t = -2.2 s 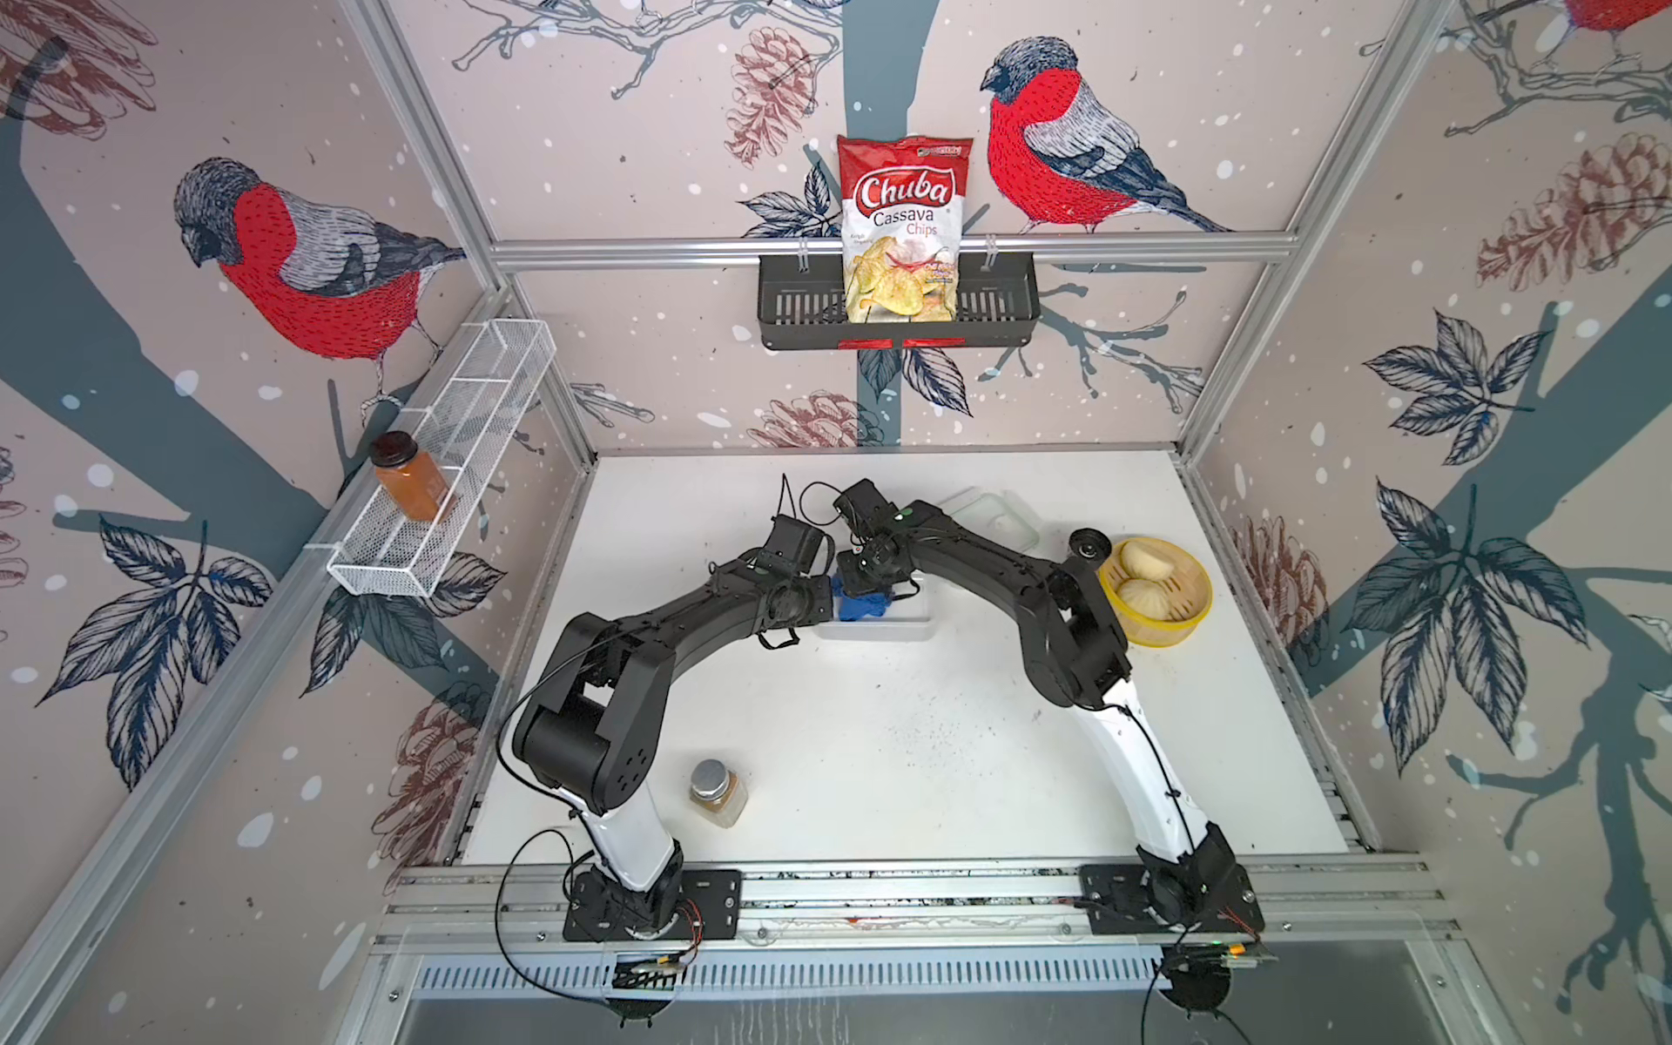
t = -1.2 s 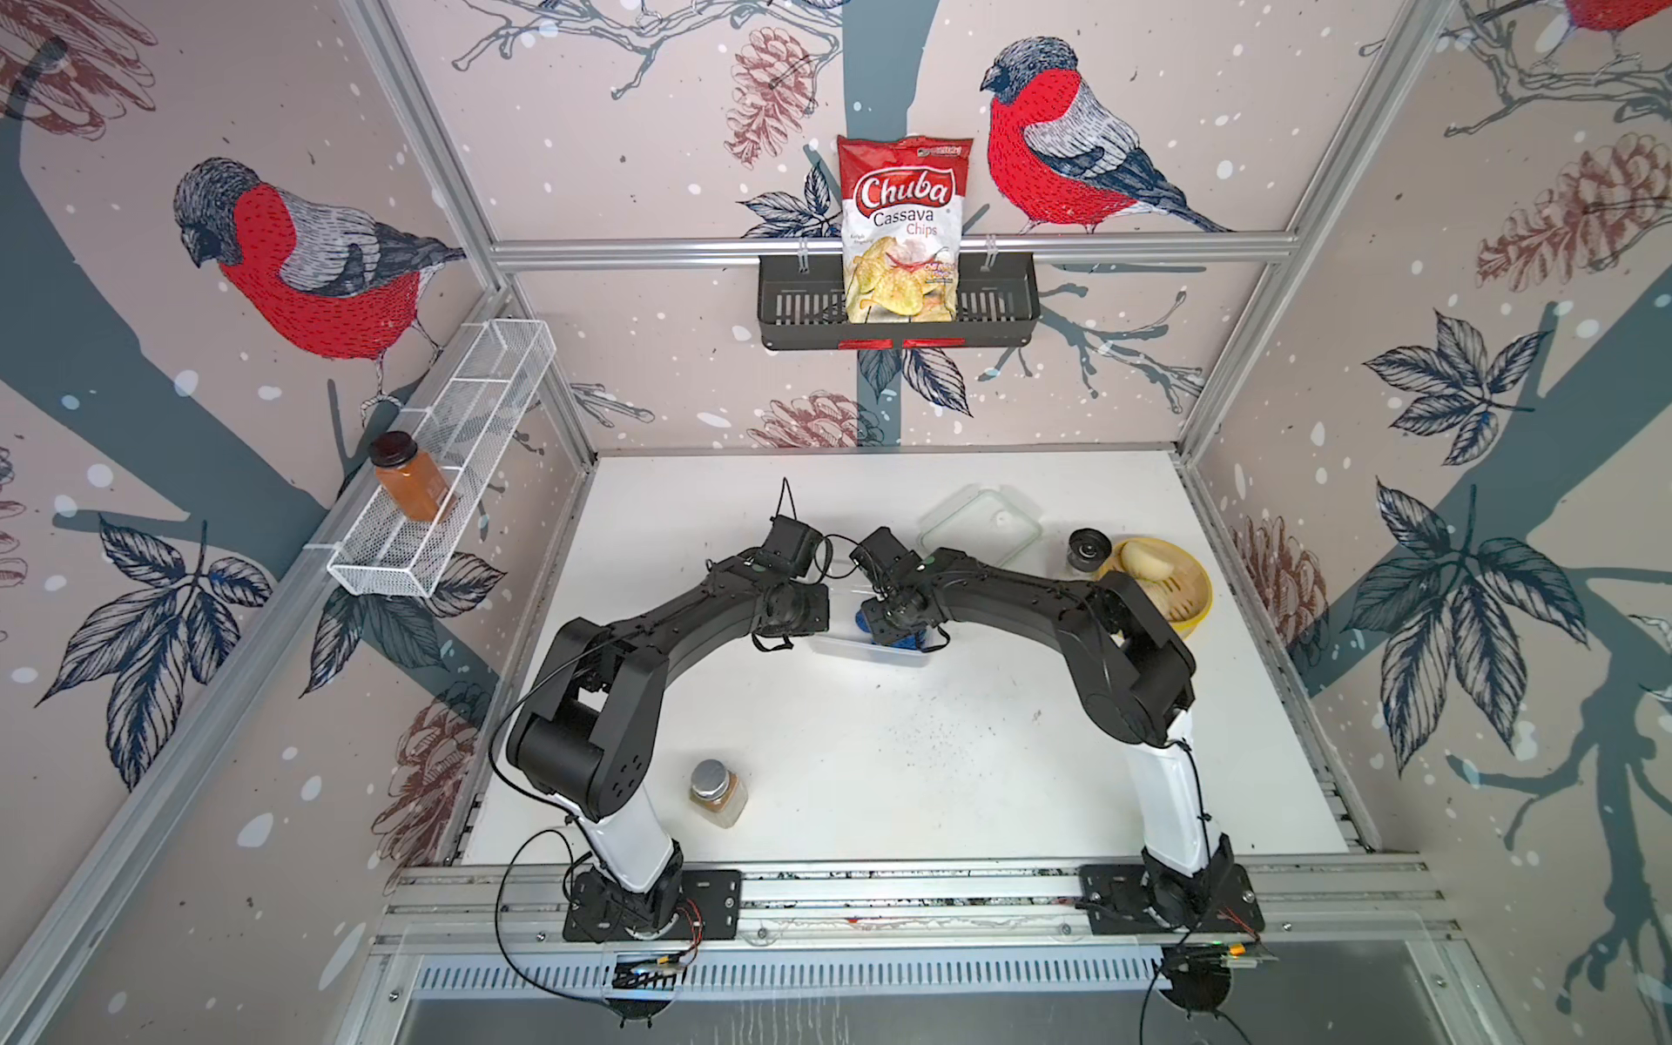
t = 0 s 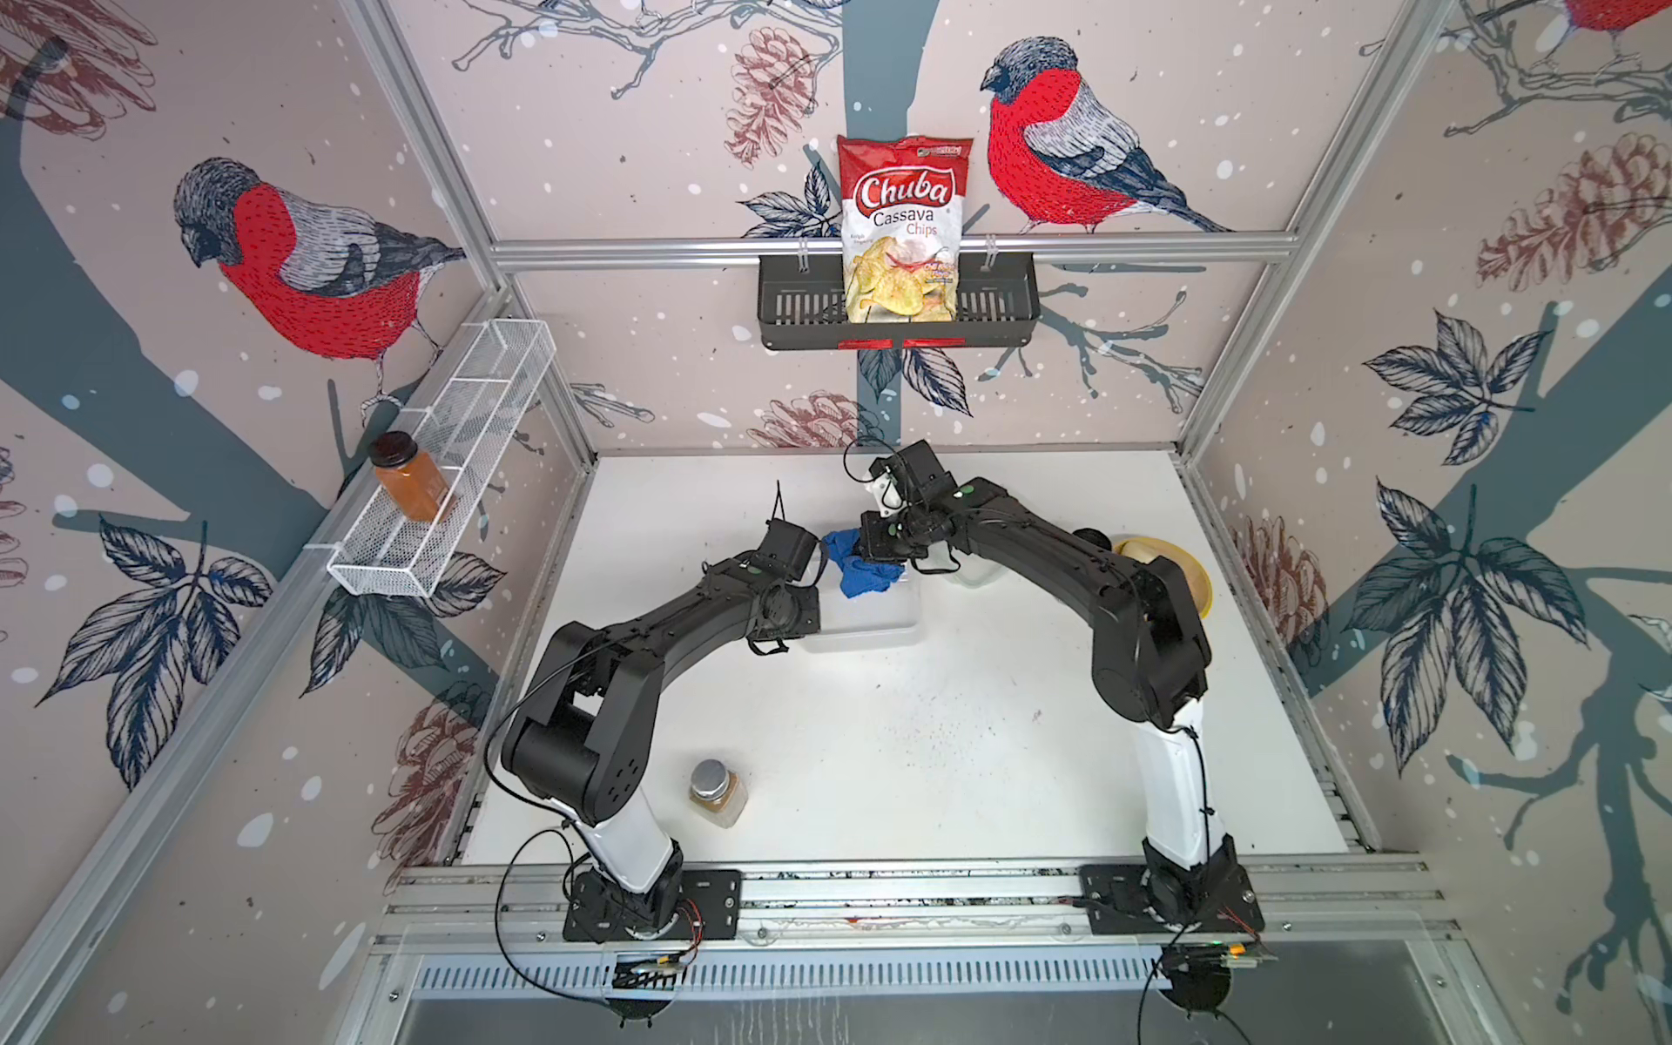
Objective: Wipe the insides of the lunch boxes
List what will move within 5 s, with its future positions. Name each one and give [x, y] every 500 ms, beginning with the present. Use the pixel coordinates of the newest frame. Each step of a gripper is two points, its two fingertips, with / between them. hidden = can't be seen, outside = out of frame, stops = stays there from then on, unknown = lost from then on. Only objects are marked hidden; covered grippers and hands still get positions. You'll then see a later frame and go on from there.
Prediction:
blue cloth: [860, 562] [856, 547] [892, 561] [914, 590] [911, 626] [884, 618] [852, 641] [930, 619] [870, 576] [831, 583] [838, 570]
robot's right gripper: [855, 549]/[860, 549] [807, 529]/[812, 528] [873, 554]/[878, 554] [912, 560]/[917, 560] [913, 636]/[918, 635] [864, 598]/[870, 597] [822, 630]/[827, 628] [932, 610]/[937, 610] [830, 517]/[834, 517] [792, 582]/[796, 582] [823, 540]/[828, 541]

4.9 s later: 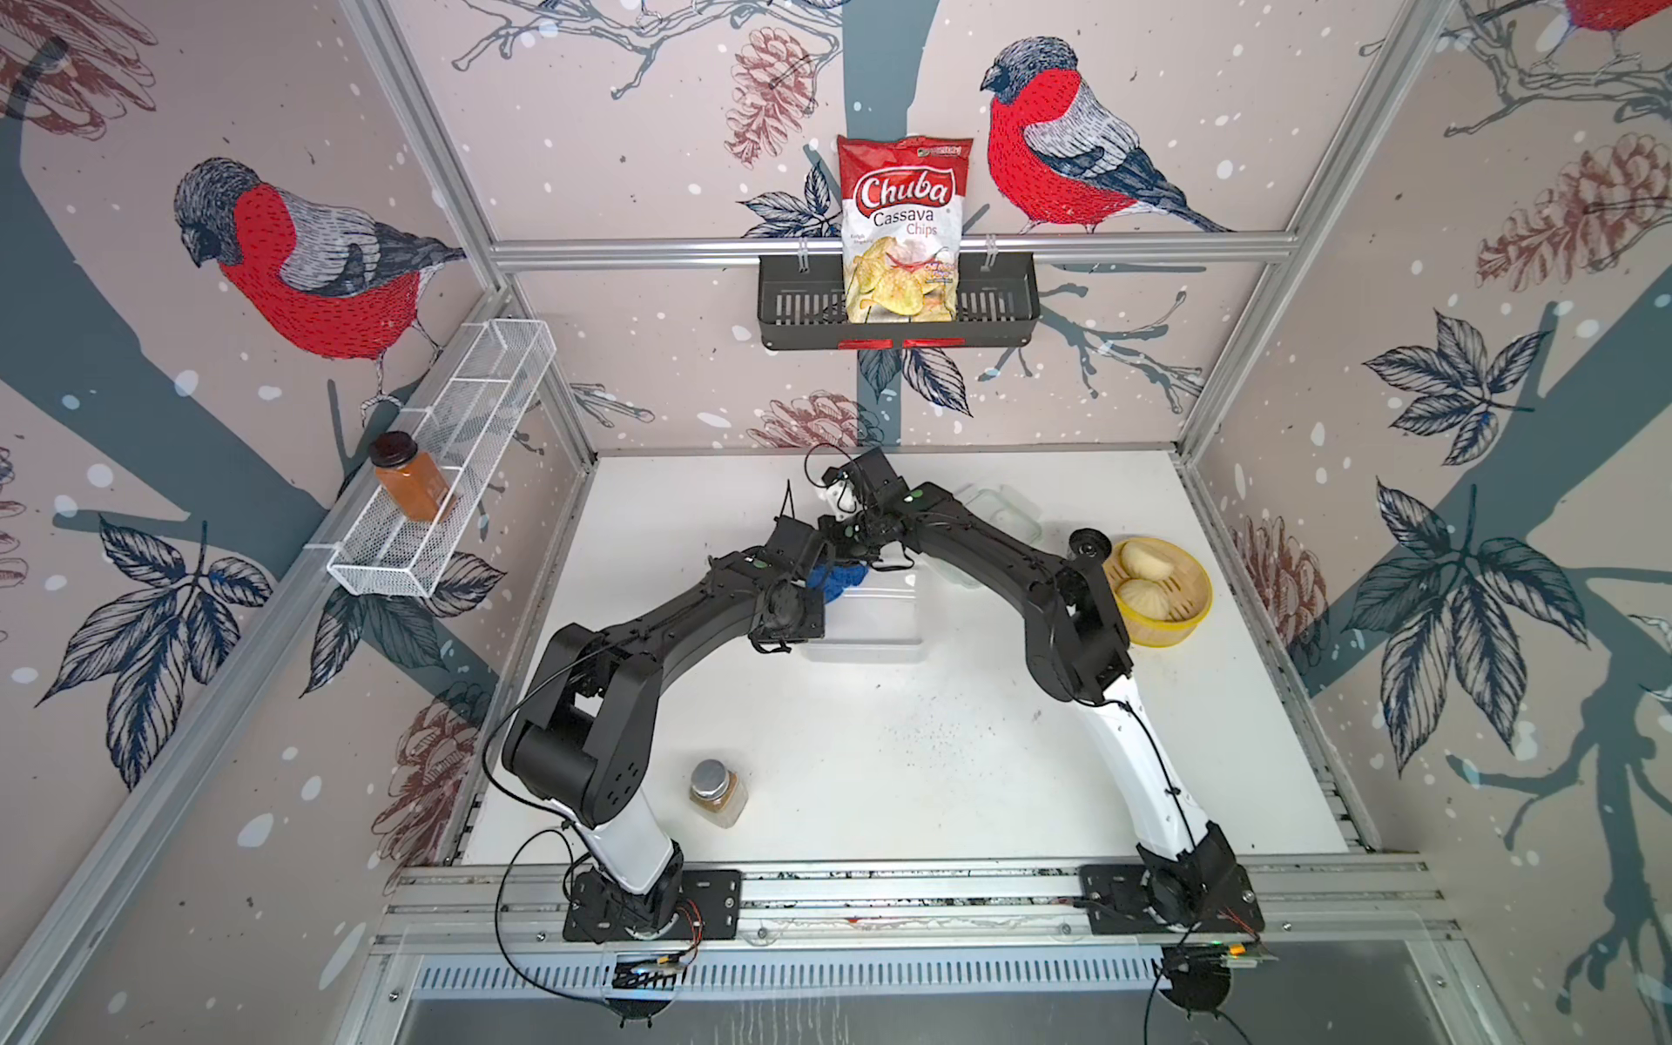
blue cloth: [833, 575] [854, 551] [927, 575] [857, 590] [839, 611] [880, 590] [844, 612] [852, 624] [894, 603] [875, 559] [998, 663]
robot's left gripper: [800, 627]/[801, 627] [801, 625]/[802, 625] [802, 623]/[803, 623] [800, 620]/[801, 620] [790, 623]/[791, 623] [810, 608]/[811, 608] [794, 624]/[795, 623] [792, 629]/[793, 629] [796, 623]/[797, 623] [787, 594]/[812, 592] [760, 566]/[788, 561]
robot's right gripper: [806, 556]/[810, 556] [844, 540]/[849, 540] [927, 562]/[933, 562] [853, 576]/[858, 574] [802, 596]/[806, 596] [880, 569]/[885, 570] [805, 625]/[810, 624] [825, 635]/[830, 635] [898, 596]/[903, 595] [872, 547]/[877, 545] [1003, 658]/[1009, 658]

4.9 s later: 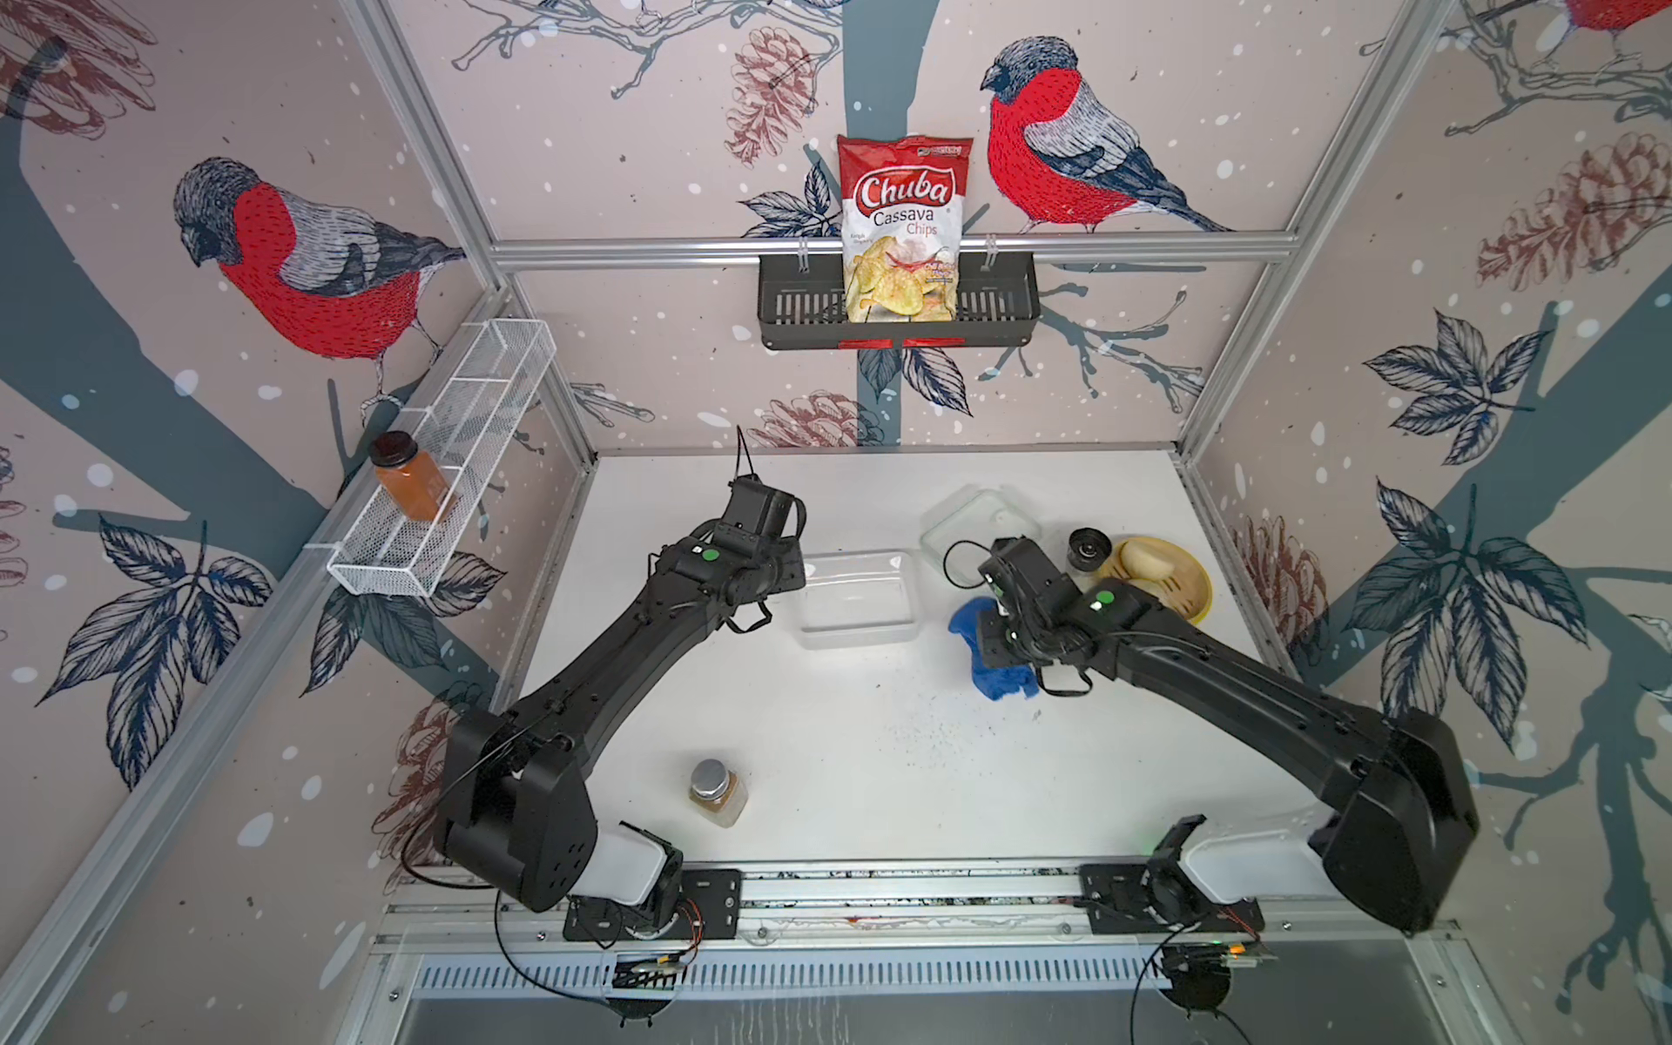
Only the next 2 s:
blue cloth: [993, 648] [1012, 709] stops
robot's left gripper: [764, 566]/[792, 561] [753, 574]/[780, 568] [680, 564]/[744, 540] [622, 595]/[684, 568] [618, 601]/[680, 582]
robot's right gripper: [989, 635]/[995, 635] [970, 694]/[1022, 692] [1049, 571]/[1119, 588] [1123, 589]/[1195, 614] [1142, 591]/[1208, 621]

